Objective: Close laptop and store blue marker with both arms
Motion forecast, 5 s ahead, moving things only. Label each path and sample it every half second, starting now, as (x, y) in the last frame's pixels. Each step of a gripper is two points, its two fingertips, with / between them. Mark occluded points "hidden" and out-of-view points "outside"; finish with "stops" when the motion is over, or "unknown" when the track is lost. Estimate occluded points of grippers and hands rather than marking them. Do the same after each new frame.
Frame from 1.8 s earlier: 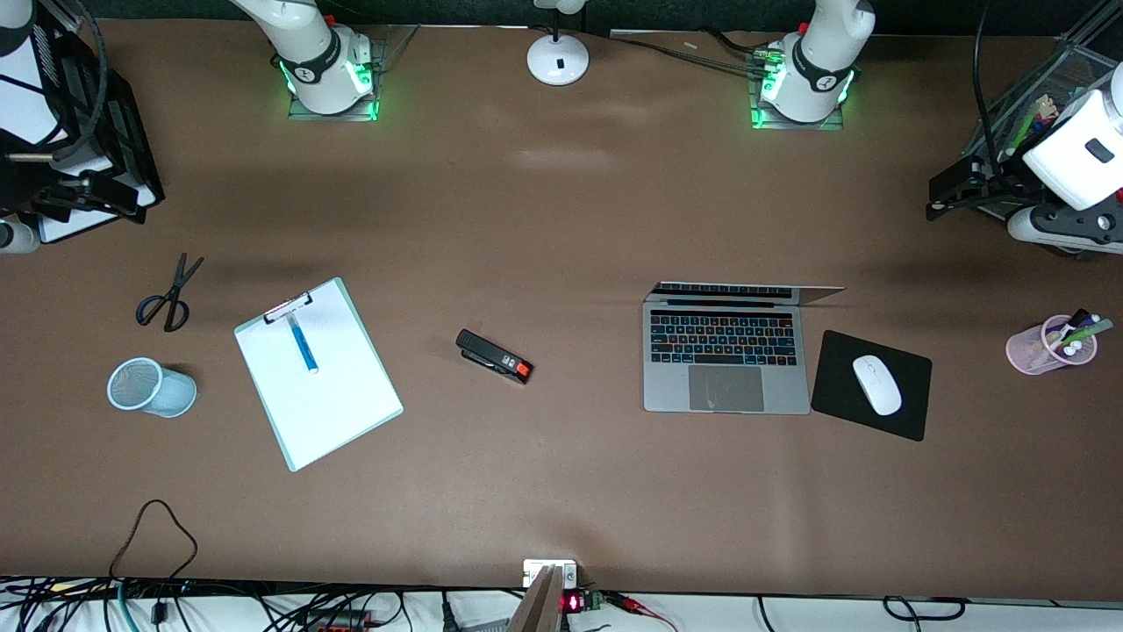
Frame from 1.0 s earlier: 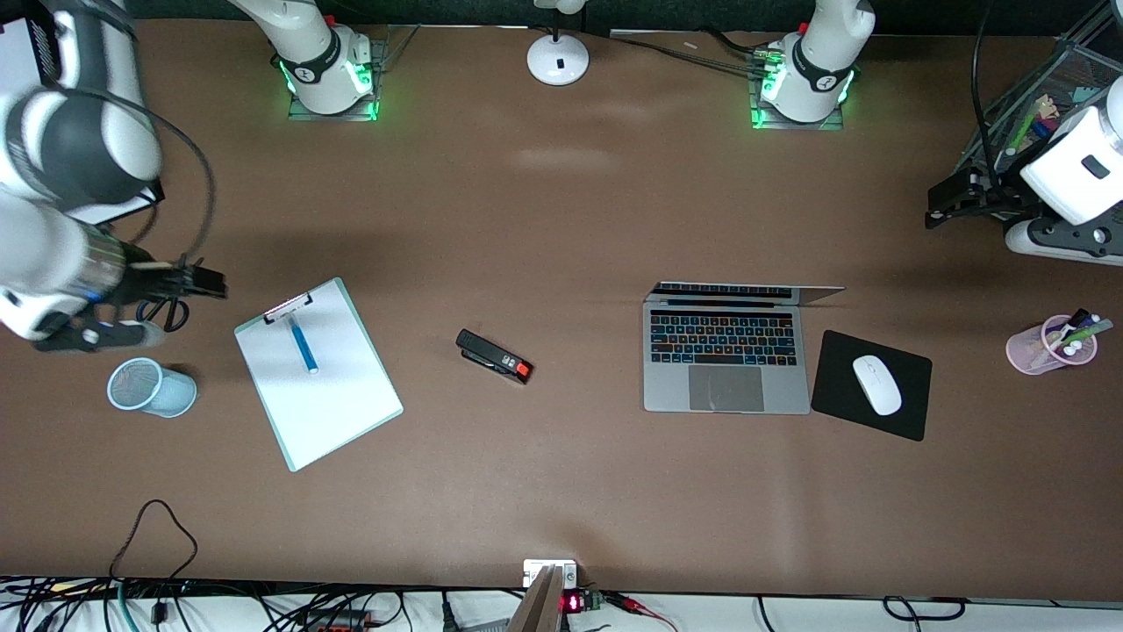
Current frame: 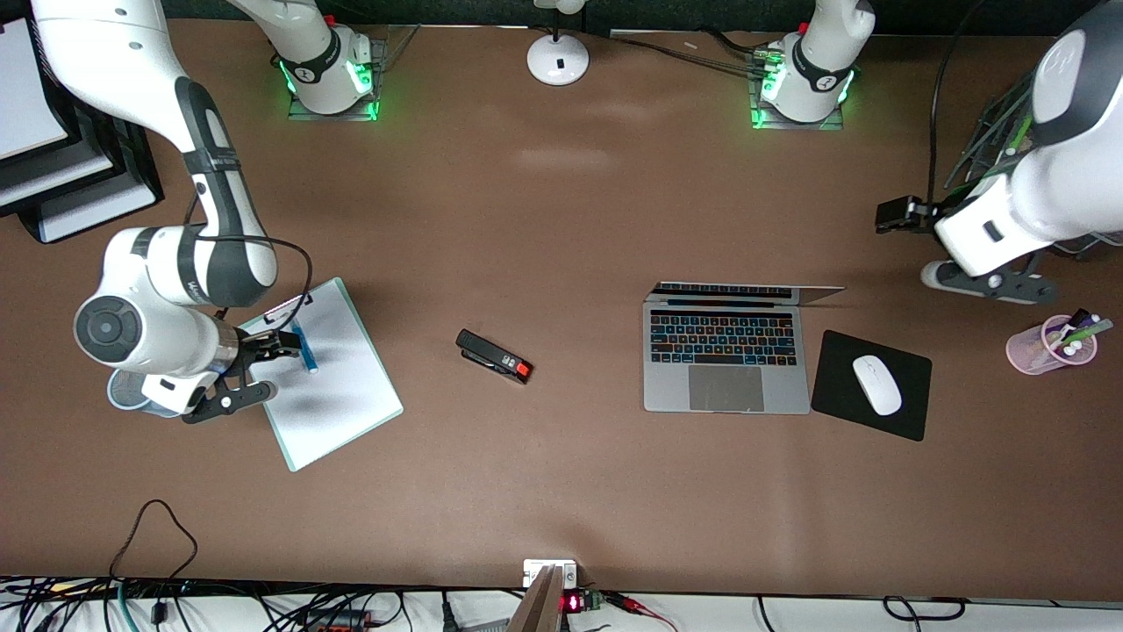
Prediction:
blue marker: (302, 341) (302, 341) (302, 341) (302, 341) (302, 341) (302, 341) (285, 349) (252, 366) (215, 370) (175, 361) (135, 352)
robot's left gripper: (879, 227)/(944, 238) (822, 228)/(883, 234) (753, 236)/(812, 230) (737, 262)/(792, 256) (727, 291)/(780, 285) (727, 329)/(779, 322) (731, 355)/(781, 347) (721, 375)/(769, 367) (716, 384)/(763, 376) (716, 389)/(763, 381) (784, 413)/(837, 402)
robot's right gripper: (242, 369)/(292, 353) (267, 365)/(311, 344) (273, 379)/(317, 358) (284, 377)/(323, 358) (292, 374)/(320, 360) (299, 371)/(316, 363) (305, 370)/(313, 366) (274, 381)/(283, 376) (183, 383)/(193, 375) (136, 382)/(145, 372) (145, 358)/(150, 347)

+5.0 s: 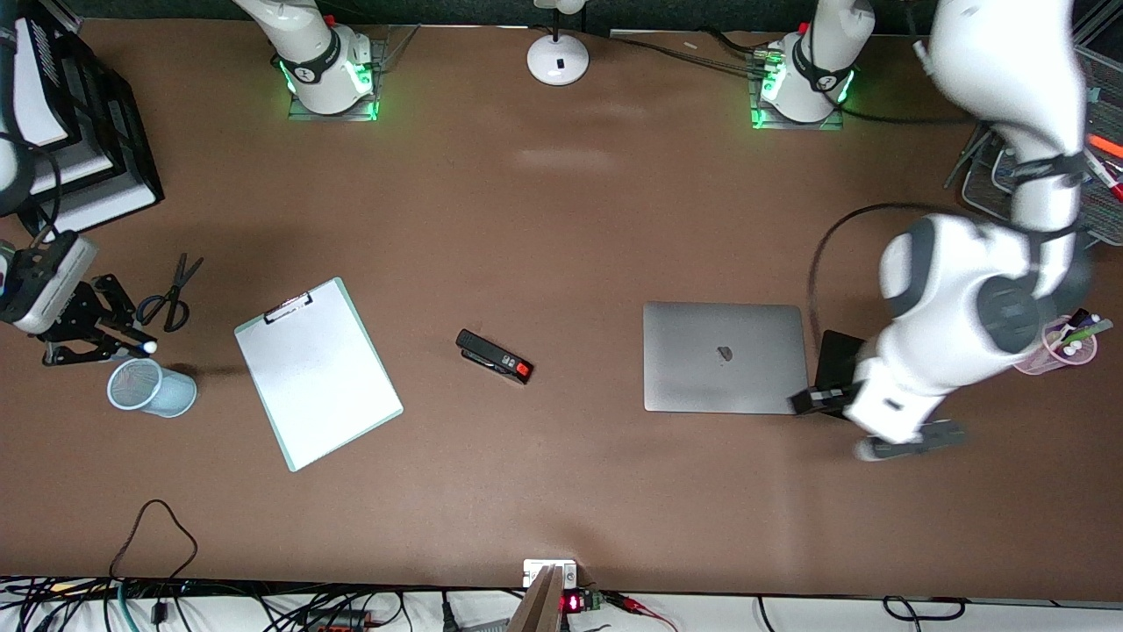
blue marker: (132, 351) (139, 338) (135, 339) (132, 354) (139, 364) (141, 368) (141, 370) (144, 377) (148, 386) stops
robot's left gripper: (796, 413)/(850, 401) (881, 350)/(941, 334) (948, 282)/(1024, 269) (953, 216)/(1035, 211) (951, 188)/(1028, 193) (955, 190)/(1034, 195) (947, 185)/(1026, 191) (933, 197)/(1011, 205) (929, 204)/(1004, 213) (946, 207)/(1020, 212) (925, 207)/(999, 210)
robot's right gripper: (146, 355)/(152, 345) (161, 329)/(164, 319) (149, 333)/(151, 323) (145, 348)/(146, 338) (151, 363)/(152, 353) (156, 360)/(157, 351) (153, 361)/(154, 352) (143, 373)/(148, 349) (118, 385)/(133, 330) (140, 359)/(164, 303) (162, 331)/(206, 296)

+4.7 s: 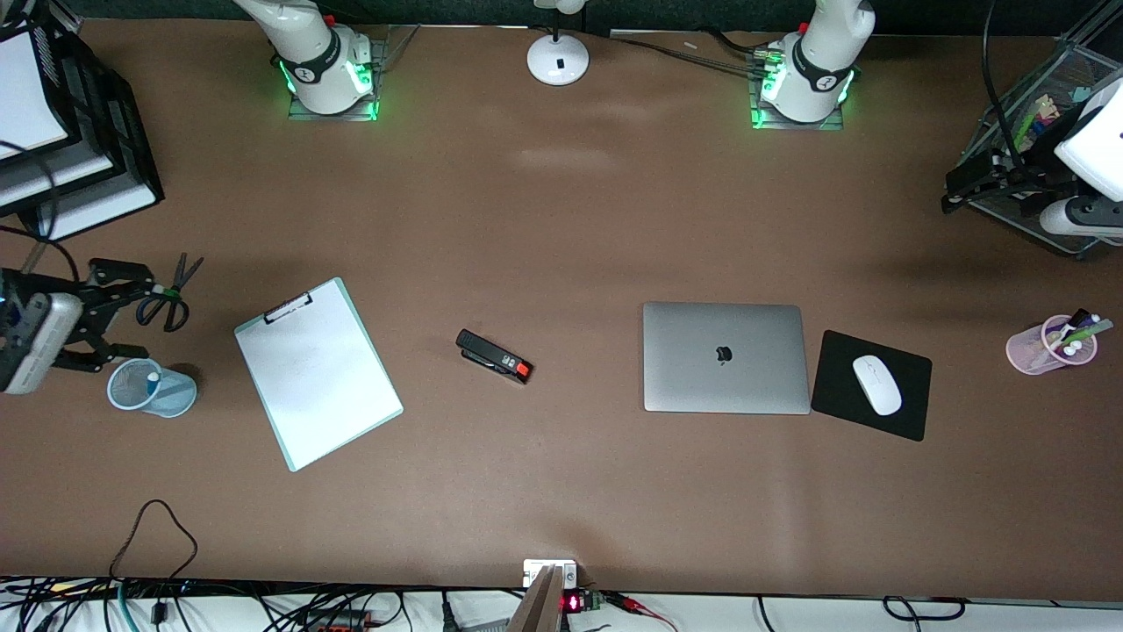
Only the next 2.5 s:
robot's left gripper: (944, 208)/(1018, 212) (916, 206)/(990, 209) (905, 208)/(980, 214) (924, 216)/(999, 220) stops
robot's right gripper: (148, 352)/(177, 300) (167, 315)/(217, 291) (128, 258)/(192, 256) (40, 221)/(111, 227) (53, 203)/(123, 203) (52, 202)/(122, 206)

